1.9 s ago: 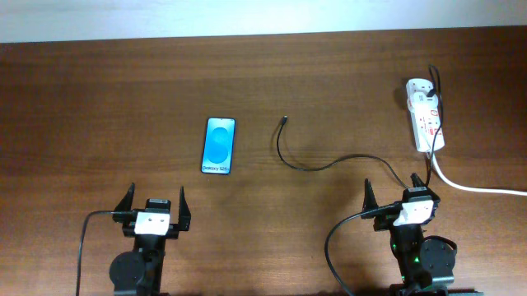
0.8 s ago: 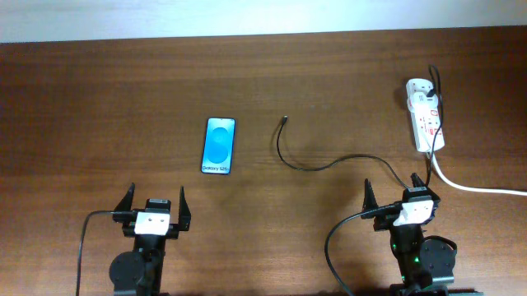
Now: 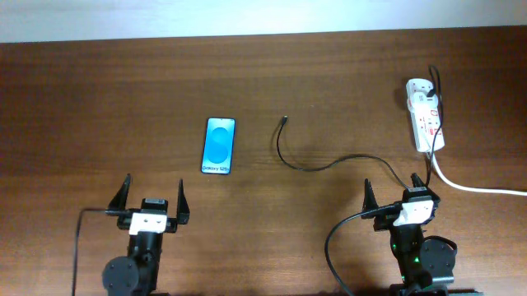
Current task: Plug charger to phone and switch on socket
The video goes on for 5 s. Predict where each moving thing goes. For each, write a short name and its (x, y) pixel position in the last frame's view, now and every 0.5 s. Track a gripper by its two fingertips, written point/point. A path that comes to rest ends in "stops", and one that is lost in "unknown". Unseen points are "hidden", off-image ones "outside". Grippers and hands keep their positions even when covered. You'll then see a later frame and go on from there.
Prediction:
blue-screen smartphone: (218, 146) (218, 146) (218, 146) (218, 146) (218, 146) (219, 146) (220, 144) (226, 131) (234, 125) (248, 128) (255, 129)
robot's left gripper: (131, 177)/(179, 181) (161, 100)/(201, 113) (177, 110)/(217, 116) (192, 119)/(228, 121) (201, 141)/(236, 145) (204, 146)/(238, 146) (207, 144)/(234, 144) (208, 123)/(236, 119) (233, 135)/(243, 105) (244, 141)/(256, 114) (252, 142)/(264, 114)
robot's right gripper: (368, 180)/(412, 174) (368, 180)/(411, 174) (369, 132)/(416, 121) (344, 118)/(382, 117) (348, 120)/(386, 118) (348, 124)/(386, 122) (348, 123)/(386, 121) (348, 116)/(386, 118) (345, 106)/(379, 121) (262, 121)/(287, 127) (259, 126)/(270, 129)

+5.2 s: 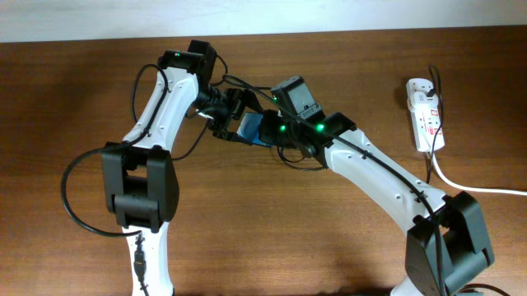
blue-screen smartphone: (258, 130) (273, 134) (303, 59) (334, 89) (303, 69) (304, 66) (303, 60) (279, 57) (240, 56) (209, 55) (210, 57)
black charging cable: (369, 156) (369, 156) (369, 156) (369, 156) (369, 156) (369, 156) (369, 156) (369, 156) (369, 156) (367, 156) (355, 153)
robot's left gripper: (252, 142)/(264, 114) (258, 124)/(258, 124) (256, 70)/(256, 70) (269, 75)/(274, 64) (288, 66)/(296, 51) (308, 61)/(311, 52) (310, 54)/(310, 53) (265, 45)/(265, 44) (230, 42)/(230, 41) (214, 49)/(214, 48) (217, 52)/(217, 51)
robot's right gripper: (261, 128)/(268, 130) (272, 130)/(272, 130) (310, 61)/(310, 61) (339, 97)/(339, 97) (304, 74)/(304, 75) (304, 71)/(304, 71) (303, 69)/(304, 82) (329, 104)/(339, 115) (280, 111)/(293, 115) (275, 128)/(281, 131) (254, 114)/(254, 114)

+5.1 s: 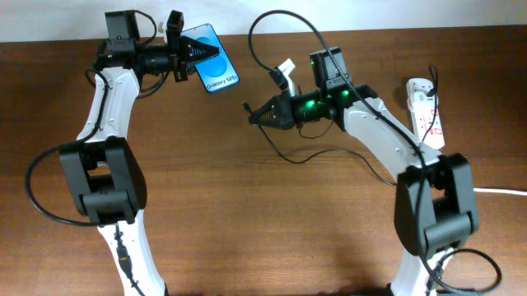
blue-screen smartphone: (211, 58) (222, 59) (236, 62) (236, 62) (236, 62) (237, 62) (240, 61) (243, 62) (245, 90) (241, 120) (239, 128)
black charging cable: (352, 152) (350, 154) (346, 156) (345, 156) (345, 156) (344, 155) (345, 155) (345, 155) (343, 155) (340, 156) (338, 158)
robot's left gripper: (218, 52)/(218, 52) (245, 57)/(245, 57) (245, 57)/(245, 56) (245, 57)/(245, 56) (245, 56)/(245, 56) (247, 57)/(247, 56) (250, 57)/(250, 56) (257, 59)/(257, 58) (252, 86)/(252, 85) (235, 129)/(236, 129) (223, 134)/(232, 131)
robot's right gripper: (251, 120)/(252, 120) (254, 125)/(254, 125) (249, 119)/(249, 119) (248, 118)/(248, 118) (247, 115)/(247, 115) (247, 112)/(247, 112) (254, 108)/(254, 109) (268, 97)/(270, 98) (321, 106)/(327, 109) (321, 111)/(329, 113) (322, 113)/(329, 115)

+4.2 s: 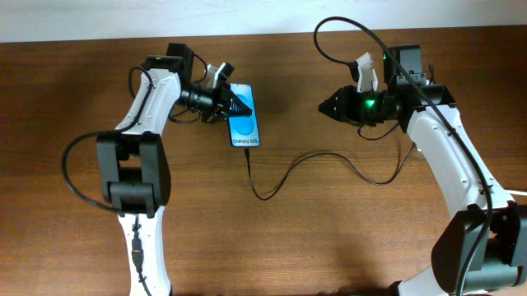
blue-screen smartphone: (243, 115) (240, 123) (237, 132) stops
robot's left gripper: (250, 111)/(250, 111) (232, 131)/(235, 129) (212, 125)/(226, 122) (163, 33)/(204, 39) stops
robot's right gripper: (321, 108)/(328, 110) (322, 112)/(329, 114) (324, 111)/(331, 113) (446, 109)/(471, 120) (458, 105)/(484, 121) (437, 111)/(466, 122) (436, 113)/(466, 123) (436, 110)/(466, 120) (434, 112)/(462, 123) stops

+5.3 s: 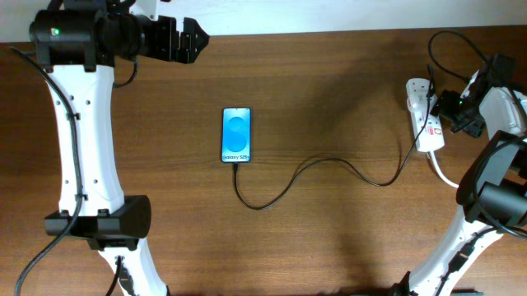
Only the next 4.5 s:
robot's left gripper: (166, 34)/(206, 40) (166, 35)/(207, 41) (166, 36)/(207, 41) (166, 35)/(207, 41) (166, 36)/(207, 42) (167, 42)/(207, 47) (130, 105)/(179, 114) (143, 182)/(188, 187) stops
robot's right gripper: (431, 113)/(458, 126) (475, 66)/(514, 82) (486, 79)/outside (419, 56)/(485, 29) (357, 186)/(400, 168) stops

